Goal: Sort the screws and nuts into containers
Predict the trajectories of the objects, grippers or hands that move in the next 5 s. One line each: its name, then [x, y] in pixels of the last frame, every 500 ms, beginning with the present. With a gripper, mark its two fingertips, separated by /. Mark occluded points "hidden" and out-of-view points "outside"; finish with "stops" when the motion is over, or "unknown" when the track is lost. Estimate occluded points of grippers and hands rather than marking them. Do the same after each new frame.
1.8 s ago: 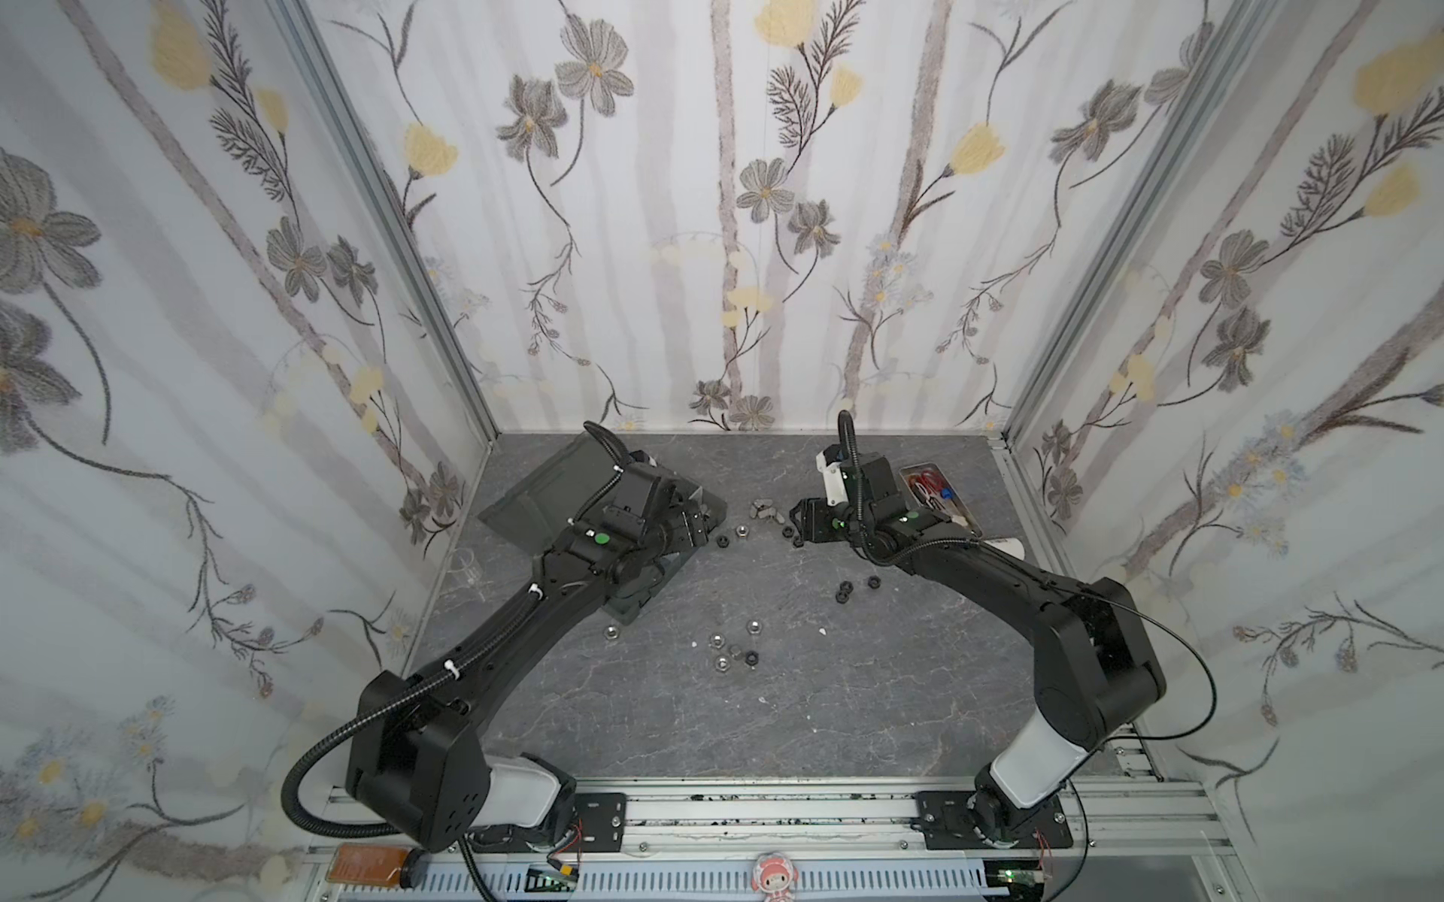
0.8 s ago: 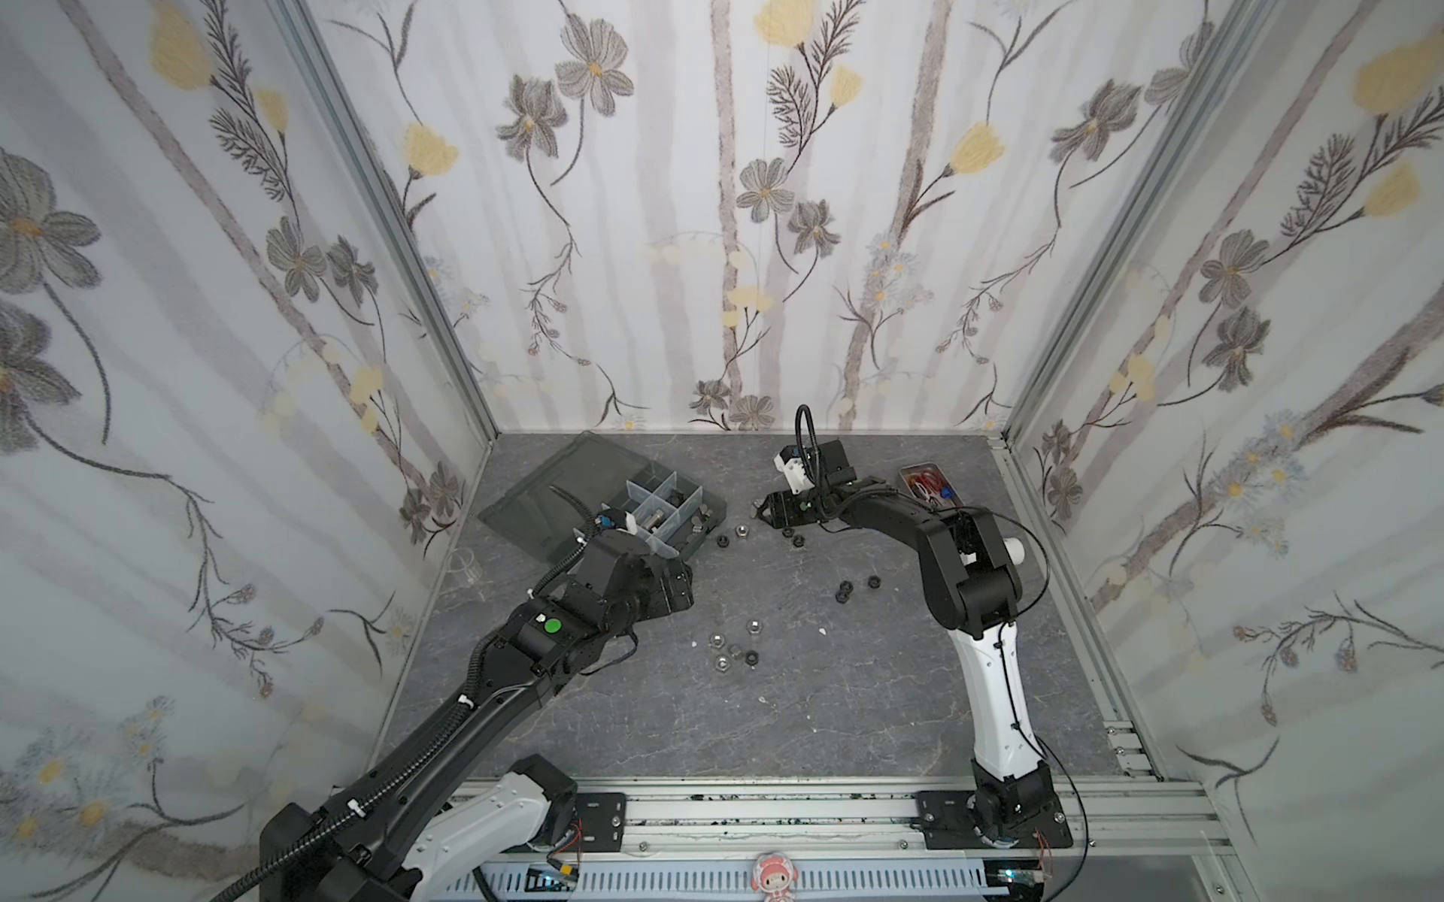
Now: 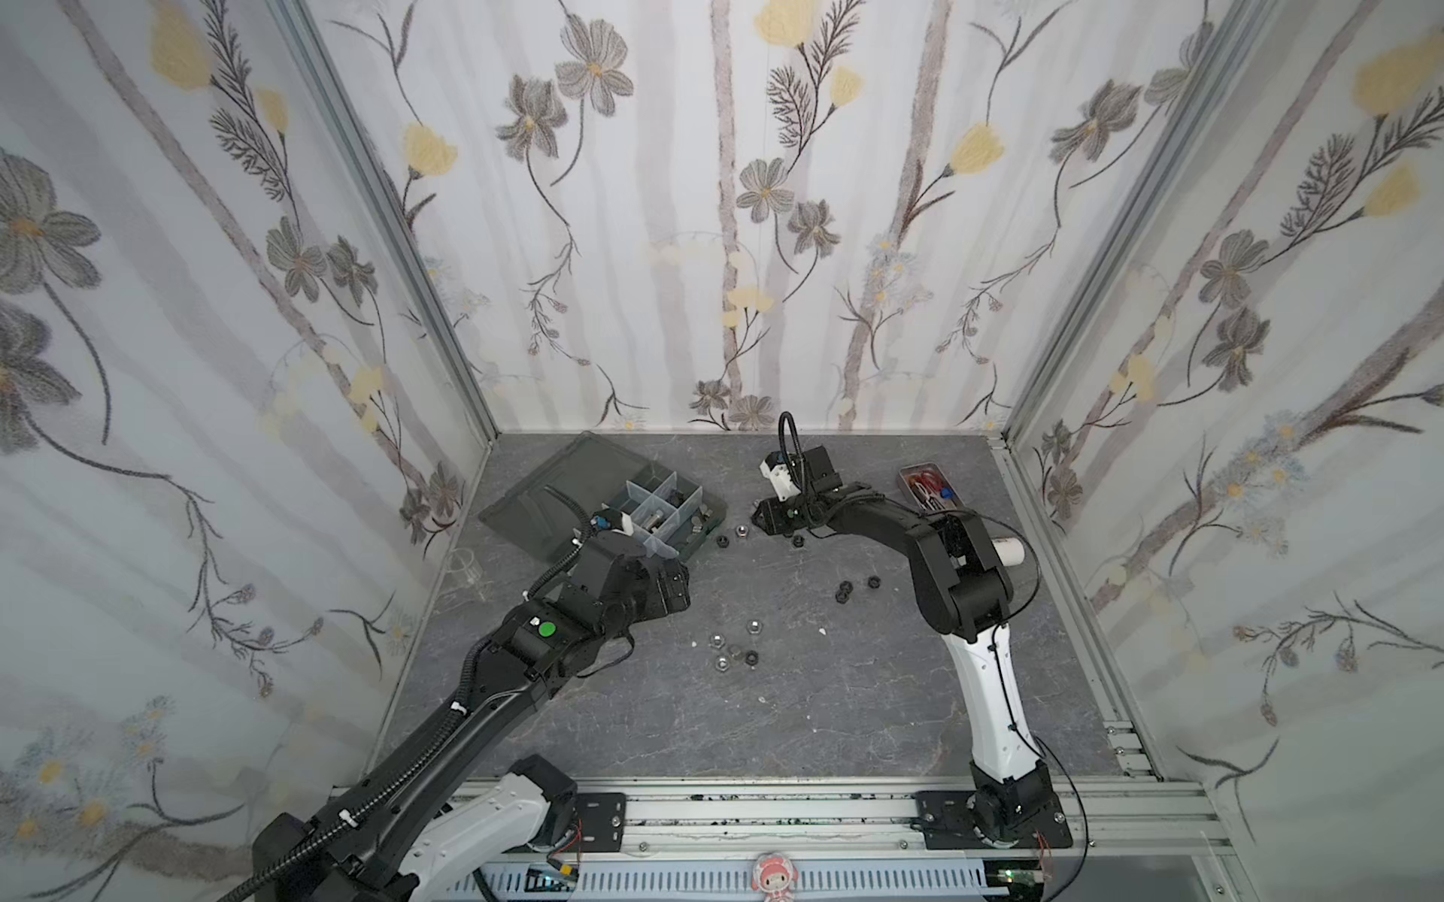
silver wing nut: hidden hidden hidden hidden [713, 525] [699, 525] [686, 534] [684, 537] hidden hidden hidden
left gripper: [684, 584]/[686, 604] [682, 583]/[684, 603] [679, 583]/[681, 603] [672, 586]/[674, 606] [663, 592]/[665, 612] [659, 598]/[662, 619] [657, 602]/[659, 622] [671, 581]/[674, 601] [712, 544]/[711, 564] [751, 517]/[745, 534] [772, 508]/[760, 523]
right gripper: [756, 516]/[767, 528] [761, 518]/[768, 526] [761, 518]/[766, 524] [753, 515]/[757, 521] [719, 520]/[723, 526] [696, 521]/[701, 528] [686, 518]/[694, 529] [718, 500]/[727, 515] [782, 506]/[791, 524] [829, 515]/[839, 536] [848, 518]/[860, 542]

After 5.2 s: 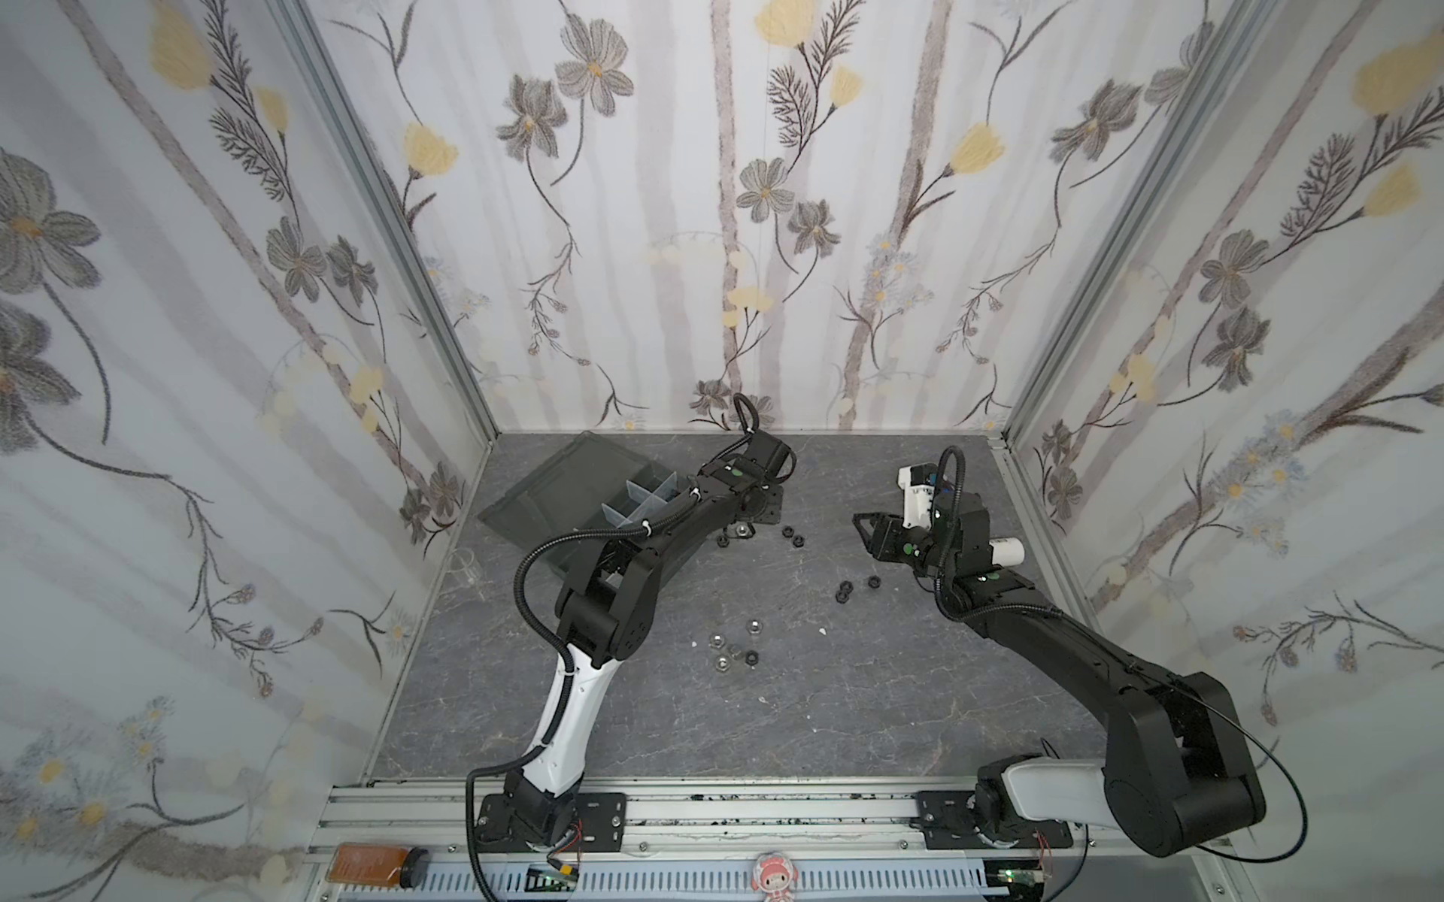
left gripper: [776, 507]/[763, 521] [774, 506]/[760, 518] [771, 505]/[758, 516] [767, 505]/[758, 514] [767, 503]/[762, 510] [767, 501]/[763, 507] [758, 501]/[754, 507] [712, 522]/[708, 529] [700, 527]/[695, 535] [705, 518]/[696, 533] [713, 494]/[711, 512]
right gripper: [853, 519]/[864, 543] [857, 517]/[868, 542] [860, 517]/[871, 542] [860, 519]/[871, 543] [862, 518]/[873, 543] [862, 519]/[874, 543] [864, 530]/[875, 555] [845, 543]/[856, 567] [829, 550]/[843, 573] [823, 550]/[836, 573] [808, 550]/[821, 573]

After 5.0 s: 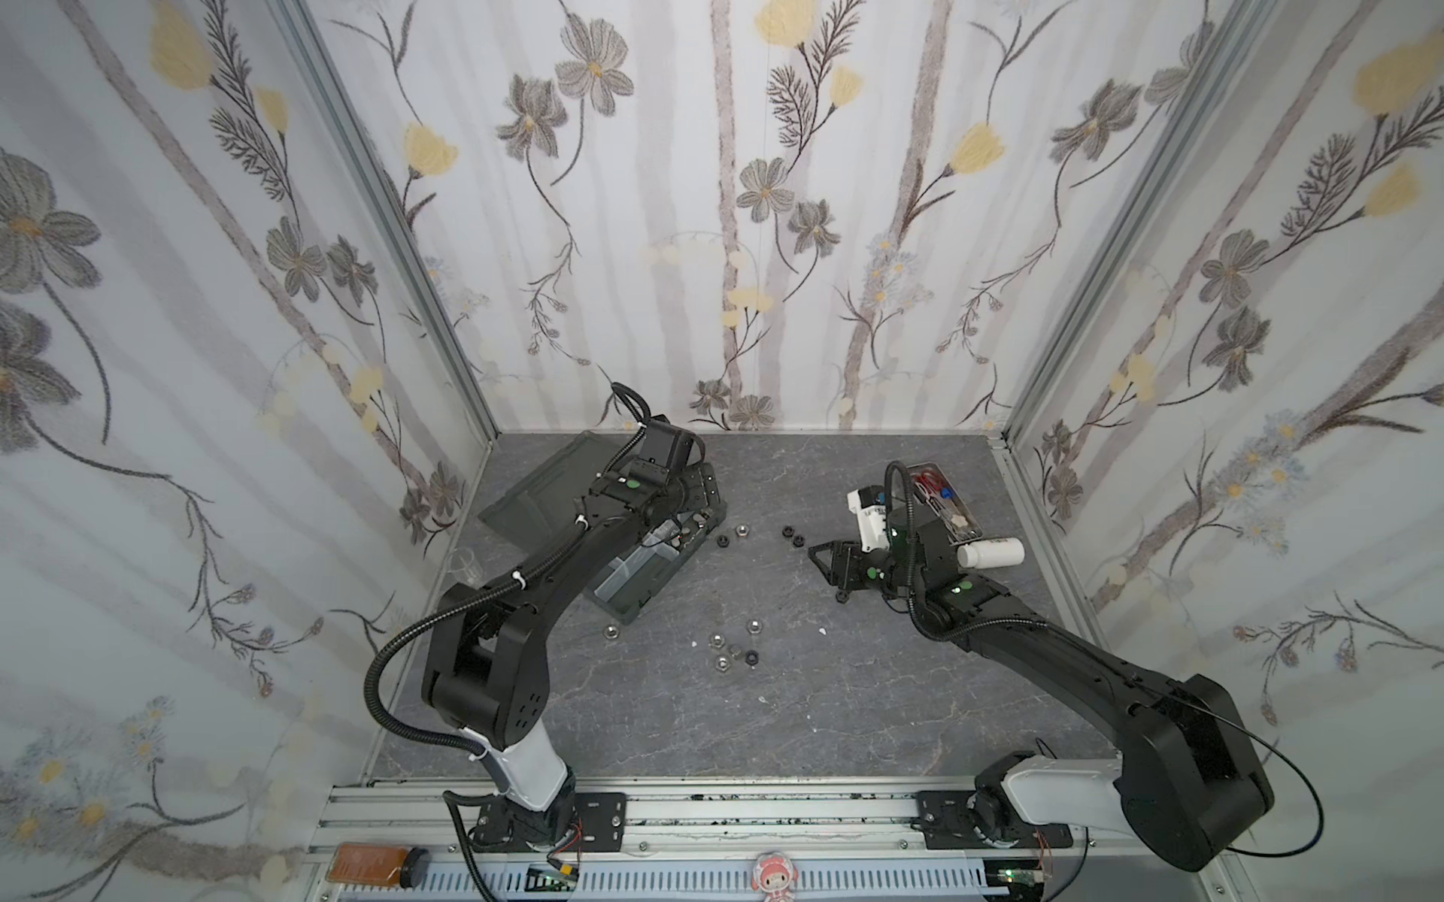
left gripper: [713, 494]/[711, 512] [688, 525]/[690, 546] [661, 552]/[666, 573] [659, 566]/[661, 586] [652, 573]/[647, 593] [634, 602]/[623, 618] [633, 610]/[622, 622] [647, 616]/[636, 627] [670, 600]/[662, 613] [679, 541]/[681, 559] [668, 546]/[672, 566]
right gripper: [808, 550]/[821, 573] [772, 582]/[787, 604] [736, 613]/[747, 634] [742, 622]/[751, 638] stops

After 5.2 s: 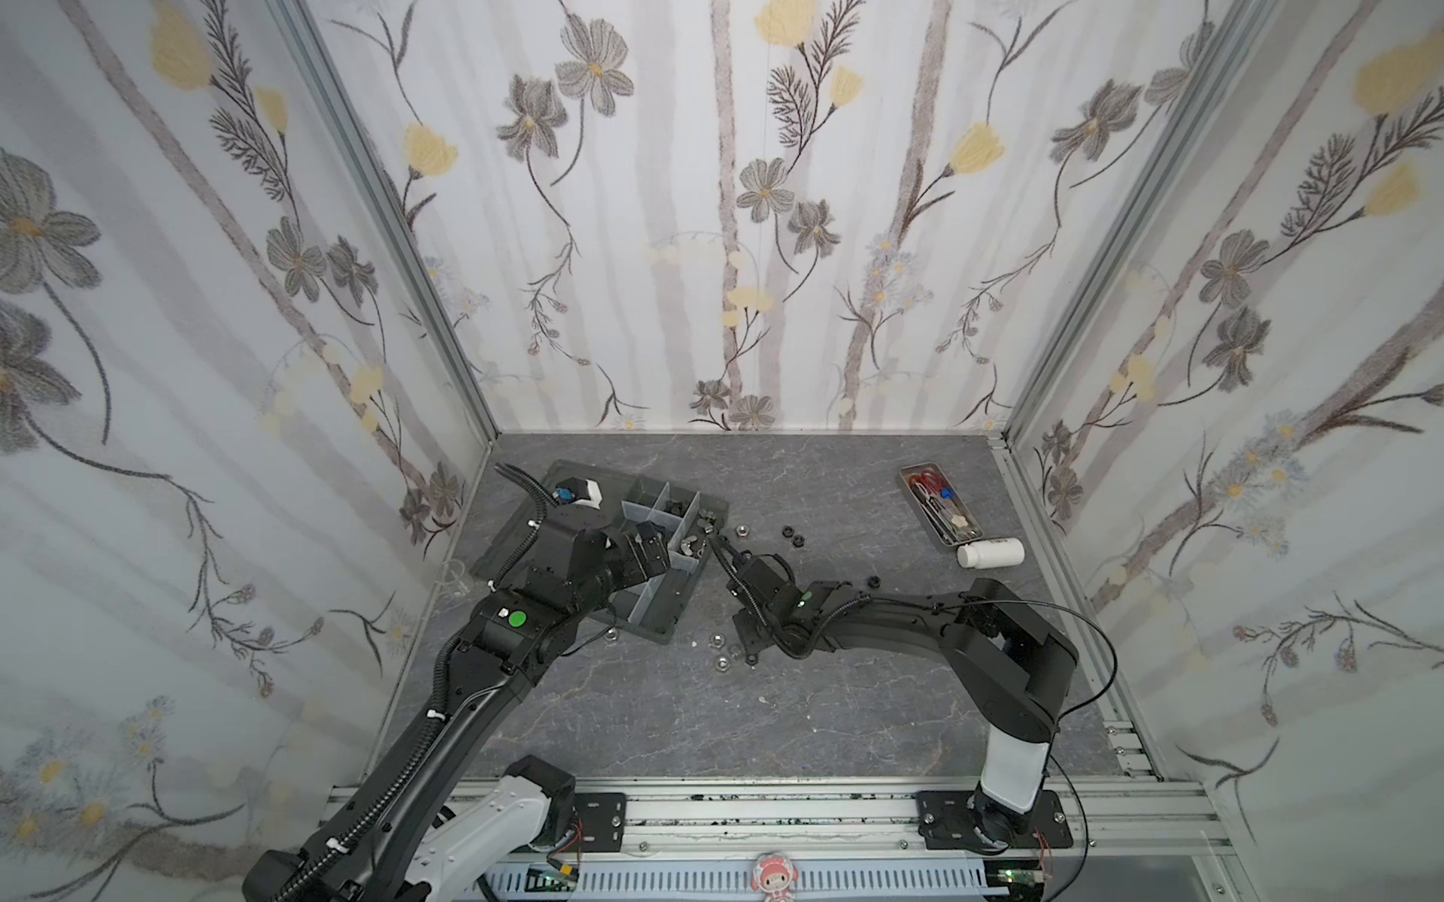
left gripper: [663, 548]/[668, 568] [645, 559]/[650, 580] [639, 569]/[643, 589] [632, 579]/[636, 599] [637, 587]/[641, 607] [667, 606]/[667, 626] [709, 633]/[704, 655] [726, 643]/[718, 661] [732, 642]/[722, 657] stops
right gripper: [740, 625]/[745, 631] [711, 598]/[715, 604] [691, 594]/[696, 600] [672, 590]/[677, 597] [667, 581]/[677, 595] [708, 566]/[719, 585] [775, 558]/[787, 580] [807, 561]/[818, 584] [823, 568]/[835, 593] stops

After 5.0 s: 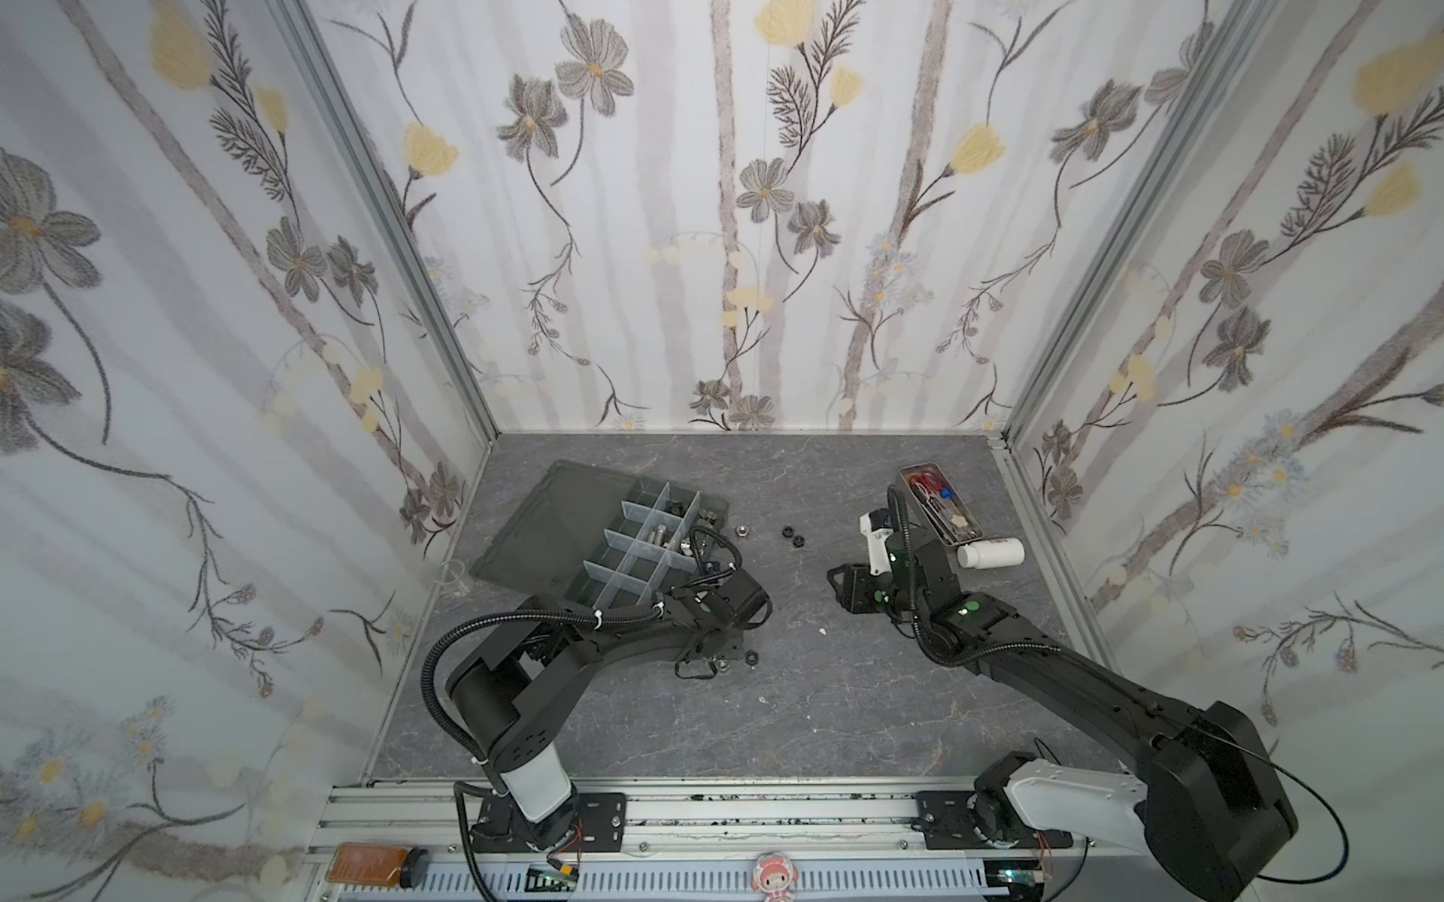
left gripper: [724, 638]/[718, 647] [730, 637]/[726, 646] [709, 624]/[705, 633] [672, 608]/[667, 617] [667, 605]/[661, 616] [671, 603]/[661, 617] [673, 599]/[663, 614] [670, 574]/[668, 592] [659, 567]/[661, 587] stops
right gripper: [826, 573]/[839, 598] [826, 573]/[839, 598] [822, 575]/[835, 600] [810, 577]/[824, 602] [797, 578]/[812, 603] [795, 581]/[811, 605] [787, 590]/[803, 614] [758, 620]/[773, 642] [729, 643]/[743, 664] [722, 645]/[736, 663] [721, 645]/[732, 659]

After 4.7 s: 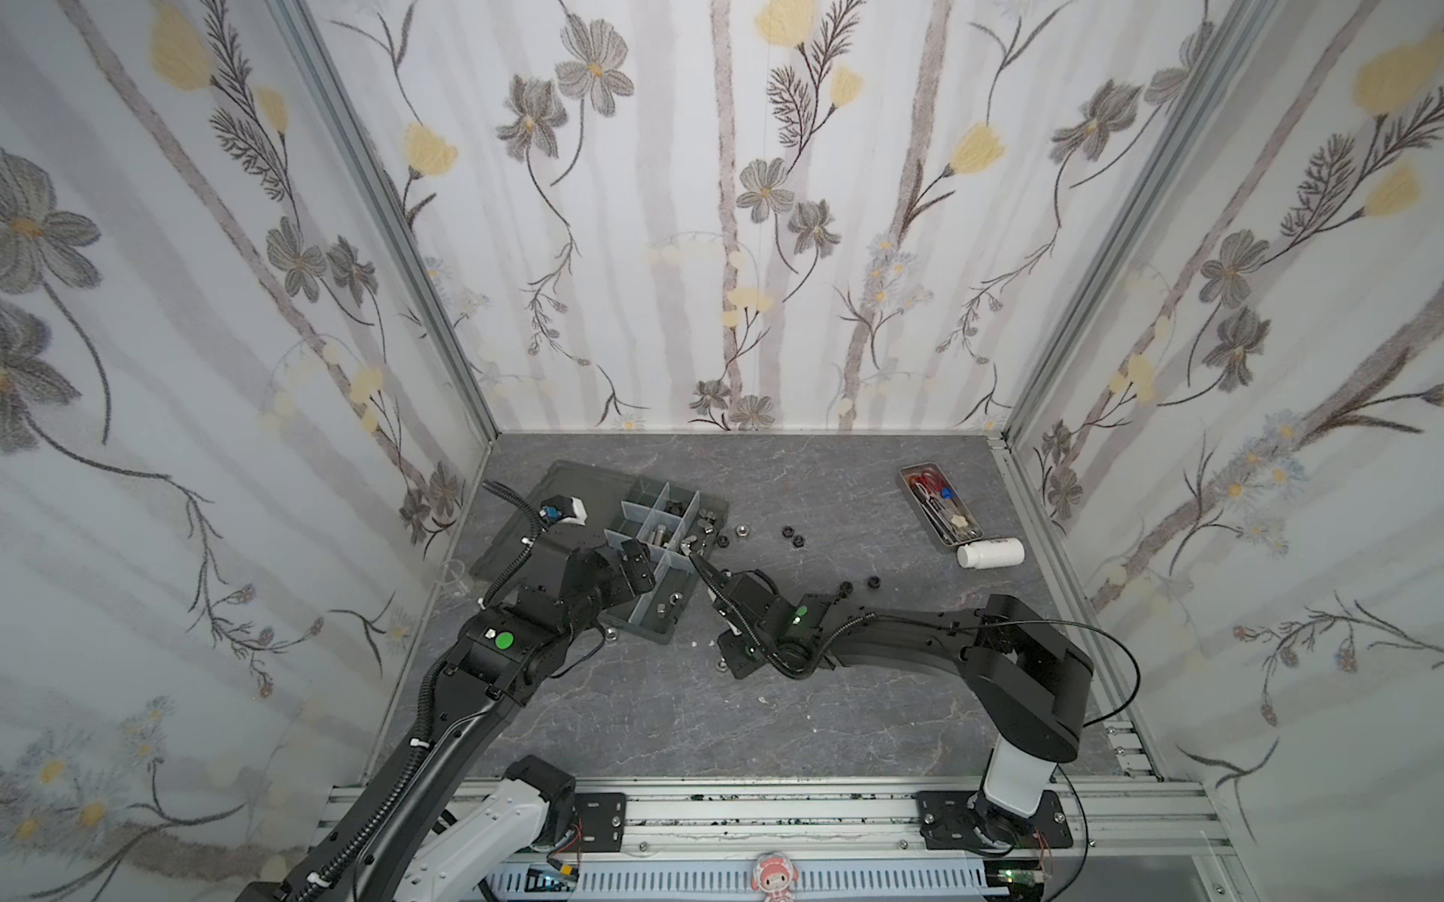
left gripper: [650, 568]/[652, 589] [647, 568]/[650, 589] [647, 568]/[652, 589] [641, 573]/[645, 593] [639, 582]/[643, 602] [639, 586]/[643, 607] [651, 593]/[652, 614] [697, 626]/[694, 647] [721, 653]/[714, 671] [736, 667]/[727, 682] [742, 666]/[731, 680]
right gripper: [720, 645]/[733, 661] [722, 645]/[731, 658] [724, 645]/[729, 654] [715, 625]/[720, 634] [686, 600]/[690, 609] [668, 589]/[672, 598] [674, 576]/[686, 593] [729, 563]/[742, 583] [785, 558]/[797, 579] [816, 555]/[828, 578] [820, 556]/[831, 581]

